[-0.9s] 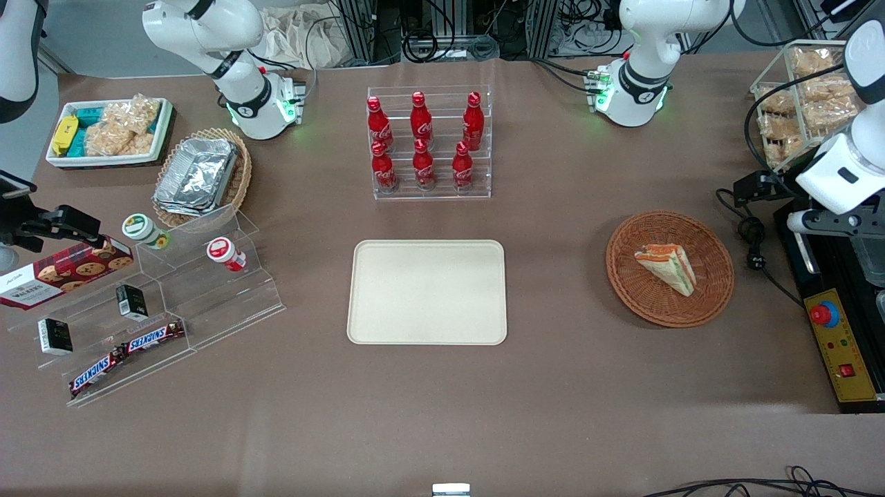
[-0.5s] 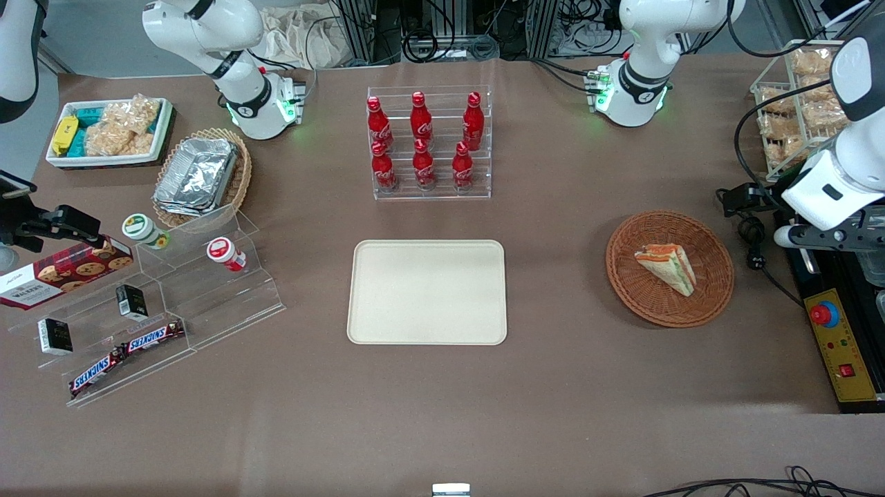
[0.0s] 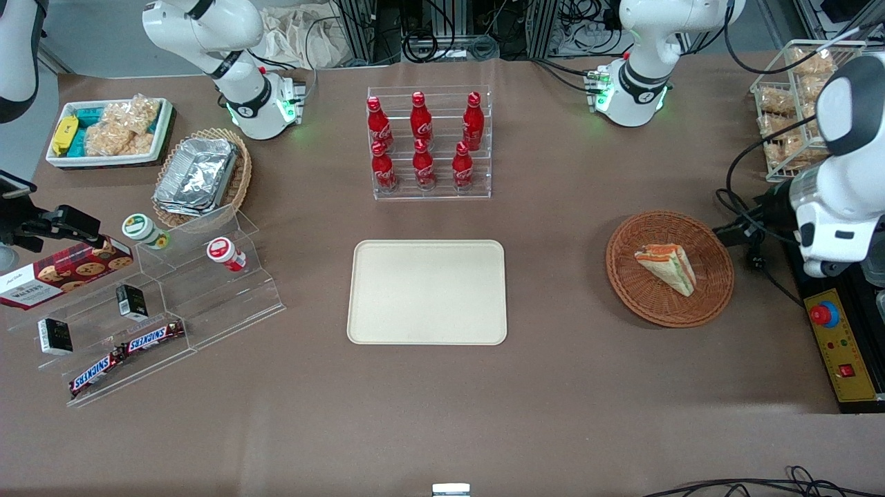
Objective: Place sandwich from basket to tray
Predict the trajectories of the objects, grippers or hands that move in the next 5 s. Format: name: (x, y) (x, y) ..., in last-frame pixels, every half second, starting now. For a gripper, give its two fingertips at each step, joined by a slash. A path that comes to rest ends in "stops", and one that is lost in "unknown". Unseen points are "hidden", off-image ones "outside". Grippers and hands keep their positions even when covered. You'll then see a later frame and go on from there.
wrapped triangular sandwich: (668, 266) (668, 266) (668, 266) (668, 266) (654, 268) (595, 274) (536, 280) (511, 287) (496, 294) (485, 298) (485, 298)
right gripper: (715, 229)/(719, 243) (686, 263)/(695, 274) (678, 266)/(688, 277) (670, 269)/(681, 279) (649, 271)/(662, 281) (587, 271)/(603, 283) (525, 272)/(543, 285) (499, 280)/(518, 292) (484, 291)/(504, 300) (499, 288)/(516, 296) (581, 256)/(591, 268)

